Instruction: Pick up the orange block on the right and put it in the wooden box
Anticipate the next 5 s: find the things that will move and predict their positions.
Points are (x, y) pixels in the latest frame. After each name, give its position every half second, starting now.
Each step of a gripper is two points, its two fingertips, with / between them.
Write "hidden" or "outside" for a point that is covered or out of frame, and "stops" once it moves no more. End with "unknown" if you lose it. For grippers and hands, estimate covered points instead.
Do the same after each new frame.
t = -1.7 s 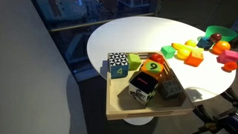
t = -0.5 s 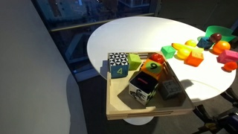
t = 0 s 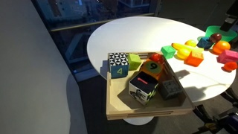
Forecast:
gripper: outside/(225, 31) (226, 26)/(216, 33) (214, 27)/(207, 35) (209, 33)/(204, 41) (210, 40)/(207, 48) (210, 44)/(208, 53) (208, 46)/(207, 56) (208, 46)/(207, 56) (206, 47)/(205, 57) (201, 50)/(200, 60) (197, 54)/(197, 64)

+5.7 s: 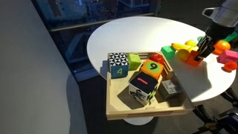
orange block: (194, 58) (194, 57) (192, 54) (187, 49) (182, 47) (182, 47) (181, 47) (176, 46) (168, 43) (158, 45) (150, 50)
yellow toy lemon: (183, 54) (179, 55) (181, 57) (186, 59) (187, 58) (187, 58) (189, 59) (193, 60) (192, 58) stops
gripper: (196, 56)/(196, 61) (196, 54)/(196, 60) (195, 51)/(195, 57) (189, 45)/(189, 51) (184, 43)/(184, 50) (184, 43)/(184, 50) (184, 44)/(184, 50) (180, 43)/(179, 49) (171, 39)/(170, 46) (162, 39)/(160, 47) (152, 45)/(150, 54)

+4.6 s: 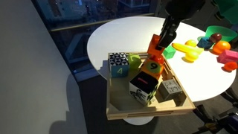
orange block: (157, 46) (148, 51) (136, 57) stops
gripper: (160, 40)/(158, 49) (151, 46)/(149, 55) (152, 43)/(148, 59) (156, 48)/(151, 62) (164, 40)/(158, 52) (182, 27)/(175, 38) (206, 18)/(199, 26) (233, 17)/(231, 22) outside outside outside

